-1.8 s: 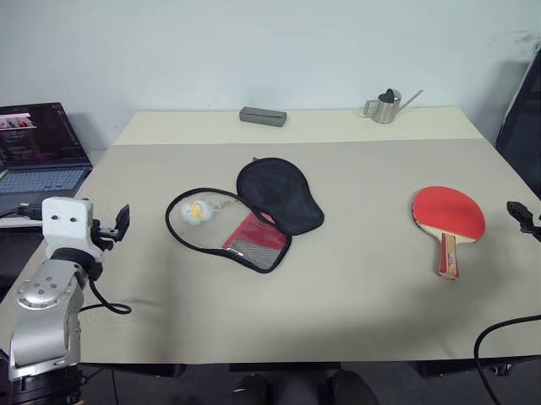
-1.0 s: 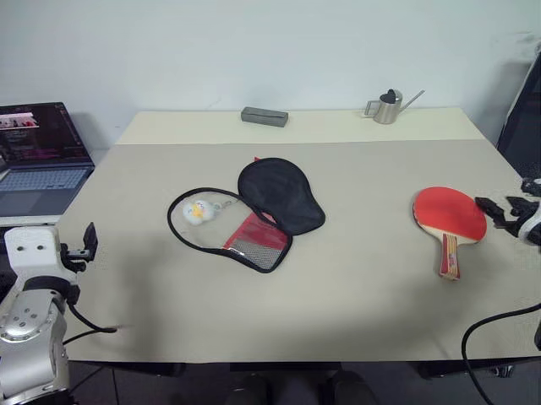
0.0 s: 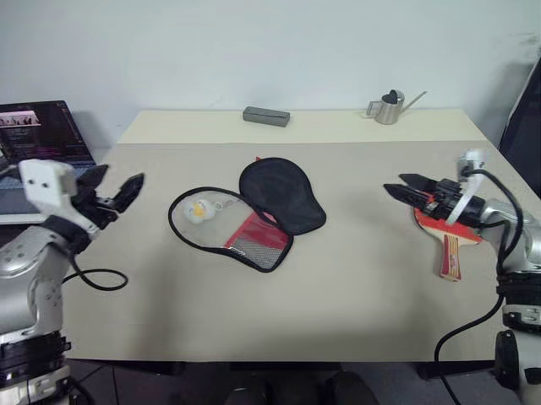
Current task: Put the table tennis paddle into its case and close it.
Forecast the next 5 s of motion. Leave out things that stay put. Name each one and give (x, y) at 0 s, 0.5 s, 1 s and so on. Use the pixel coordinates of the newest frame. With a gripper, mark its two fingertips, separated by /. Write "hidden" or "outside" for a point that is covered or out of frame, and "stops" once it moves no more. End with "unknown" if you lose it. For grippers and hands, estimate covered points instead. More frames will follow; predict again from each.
red table tennis paddle: (449, 222) (449, 222) (442, 219) (439, 218) (437, 217) (434, 216) (434, 216) (431, 214) stops
red and black paddle case: (251, 213) (251, 213) (245, 213) (243, 213) (240, 213) (238, 213) (272, 191) (282, 190) (292, 195) (294, 192) (298, 192)
white duck keychain: (198, 212) (196, 212) (190, 213) (187, 213) (185, 214) (183, 214) (226, 188) (238, 180) (246, 178) stops
left gripper: (108, 165)/(144, 174) (166, 169)/(192, 182) (197, 182)/(217, 200) (188, 180)/(210, 196) (192, 190)/(212, 207) (196, 200)/(215, 219) (204, 197)/(222, 216) (210, 200)/(227, 219) (215, 205)/(231, 224) (221, 208)/(237, 227) (227, 210)/(241, 230)
right gripper: (383, 185)/(398, 175) (330, 193)/(346, 182) (298, 197)/(314, 183) (290, 199)/(303, 181) (287, 201)/(295, 187) (285, 202)/(287, 194) (320, 190)/(322, 184) (330, 195)/(332, 189) (341, 198)/(342, 192) (343, 194)/(345, 188) (348, 192)/(354, 183)

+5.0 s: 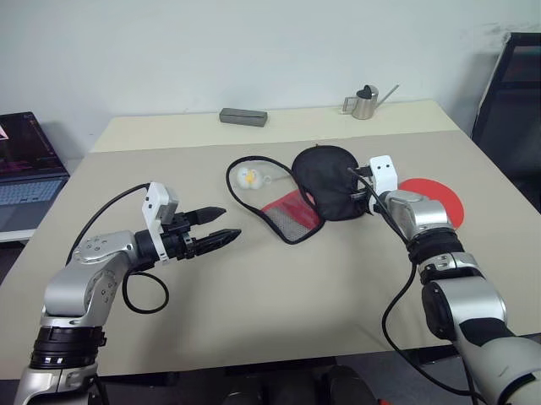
red table tennis paddle: (430, 213) (430, 213) (433, 215) (434, 216) (434, 216) (434, 216) (427, 217) (431, 211) (390, 175) (342, 168) (328, 172)
left gripper: (227, 210)/(241, 230) (228, 210)/(243, 231) (245, 204)/(259, 226) (267, 200)/(278, 225) (279, 199)/(288, 228) (279, 200)/(287, 229) (277, 202)/(286, 230) (266, 198)/(277, 225) (251, 193)/(263, 219) (242, 191)/(255, 216) (240, 193)/(254, 218)
right gripper: (348, 192)/(354, 183) (370, 170)/(397, 163) (384, 203)/(416, 200) (406, 223)/(439, 222) (416, 231)/(448, 231) (412, 239)/(445, 238) (422, 240)/(433, 240) (425, 233)/(436, 233) (389, 203)/(400, 201) (343, 194)/(353, 191) (330, 197)/(340, 194)

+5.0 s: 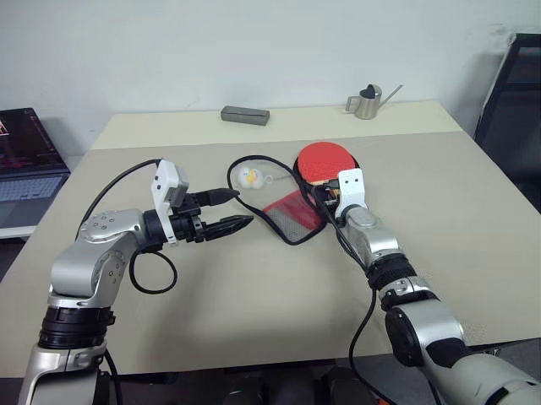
red table tennis paddle: (328, 172) (329, 170) (326, 172) (326, 173) (327, 173) (329, 176) (329, 177) (329, 177) (331, 178) (334, 178) (338, 178)
red and black paddle case: (298, 192) (296, 192) (295, 192) (295, 192) (295, 192) (295, 192) (295, 192) (297, 192) (299, 192) (301, 192) (312, 188)
left gripper: (240, 193)/(254, 218) (239, 192)/(254, 217) (239, 192)/(254, 217) (240, 192)/(254, 217) (241, 192)/(254, 218) (240, 192)/(254, 217) (240, 192)/(254, 217) (231, 185)/(248, 207) (205, 177)/(228, 193) (203, 185)/(227, 198) (237, 180)/(259, 193)
right gripper: (330, 197)/(340, 194) (330, 195)/(341, 192) (329, 197)/(339, 195) (329, 197)/(340, 195) (330, 198)/(340, 195) (331, 200)/(342, 197) (326, 200)/(347, 196) (322, 195)/(350, 189) (340, 195)/(370, 186) (351, 194)/(381, 184) (354, 197)/(384, 187)

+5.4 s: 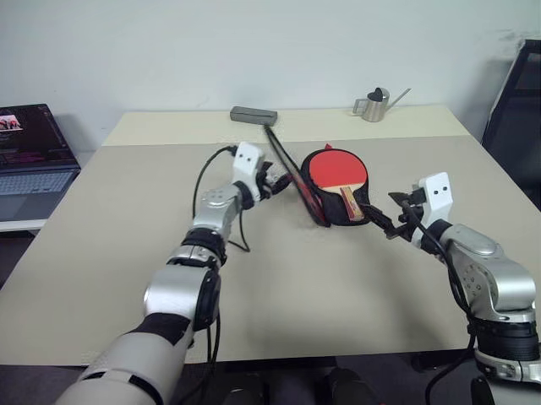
red table tennis paddle: (341, 178) (340, 178) (337, 178) (333, 178) (329, 177) (327, 177) (327, 177) (324, 178) (318, 179) (313, 192) (311, 215)
red and black paddle case: (325, 181) (336, 181) (336, 183) (331, 183) (327, 182) (325, 182) (326, 182) (322, 182) (317, 183) (313, 198) (312, 222)
white duck keychain: (260, 176) (259, 176) (257, 176) (253, 176) (251, 177) (249, 177) (251, 177) (249, 177) (246, 177) (249, 176) (255, 179)
left gripper: (272, 163)/(292, 176) (307, 159)/(329, 172) (301, 166)/(320, 180) (264, 172)/(279, 189) (255, 169)/(271, 187) (249, 171)/(265, 189) (246, 174)/(262, 192) (243, 185)/(258, 204) (244, 200)/(259, 221) (250, 219)/(260, 245) (254, 241)/(260, 272)
right gripper: (360, 204)/(389, 193) (366, 199)/(395, 190) (364, 190)/(391, 185) (354, 184)/(378, 183) (341, 190)/(363, 186) (336, 192)/(351, 186) (339, 192)/(347, 189) (336, 192)/(340, 189) (329, 195)/(332, 191) (325, 210)/(328, 206) (324, 235)/(327, 231)

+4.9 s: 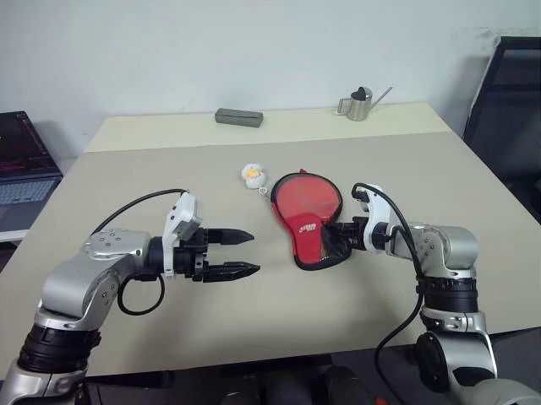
red table tennis paddle: (309, 209) (316, 236) (314, 250) (310, 263) (306, 270) stops
red and black paddle case: (310, 217) (317, 245) (315, 260) (310, 273) (306, 281) stops
white duck keychain: (254, 175) (262, 193) (268, 201) (267, 209) (268, 213) (270, 213) (272, 213) stops
left gripper: (254, 237)/(260, 267) (254, 256)/(258, 289) (257, 261)/(259, 295) (260, 266)/(260, 301) (261, 269)/(261, 303) (261, 261)/(264, 296) (253, 243)/(262, 272) (219, 210)/(238, 229) (225, 204)/(244, 221) (255, 192)/(273, 207) (269, 198)/(285, 215)
right gripper: (323, 229)/(325, 224) (330, 260)/(332, 255) (327, 274)/(330, 269) (324, 289)/(326, 283) (320, 297)/(323, 292) (324, 283)/(334, 273) (325, 258)/(347, 236) (292, 257)/(311, 230) (283, 263)/(301, 237) (284, 255)/(304, 231) (283, 256)/(304, 232)

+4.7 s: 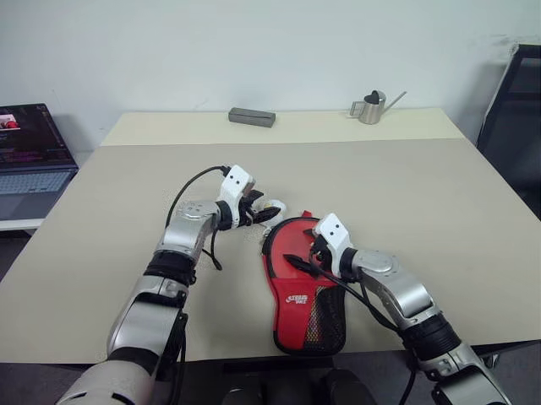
white duck keychain: (273, 213) (276, 213) (276, 213) (263, 214) (265, 210) (266, 205) (274, 191) (277, 182) hidden hidden hidden
left gripper: (264, 193)/(281, 209) (272, 201)/(287, 219) (273, 205)/(286, 219) (260, 209)/(270, 218) (262, 205)/(272, 213) (263, 200)/(273, 208) (270, 186)/(280, 194) (275, 178)/(283, 185) (287, 176)/(295, 184) (297, 182)/(306, 190) (307, 195)/(316, 202)
right gripper: (282, 255)/(303, 231) (284, 256)/(305, 233) (285, 260)/(307, 237) (282, 262)/(304, 238) (278, 261)/(301, 237) (274, 260)/(298, 237) (273, 258)/(298, 237) (278, 262)/(304, 242) (285, 269)/(313, 249) (288, 274)/(317, 254) (287, 275)/(316, 255)

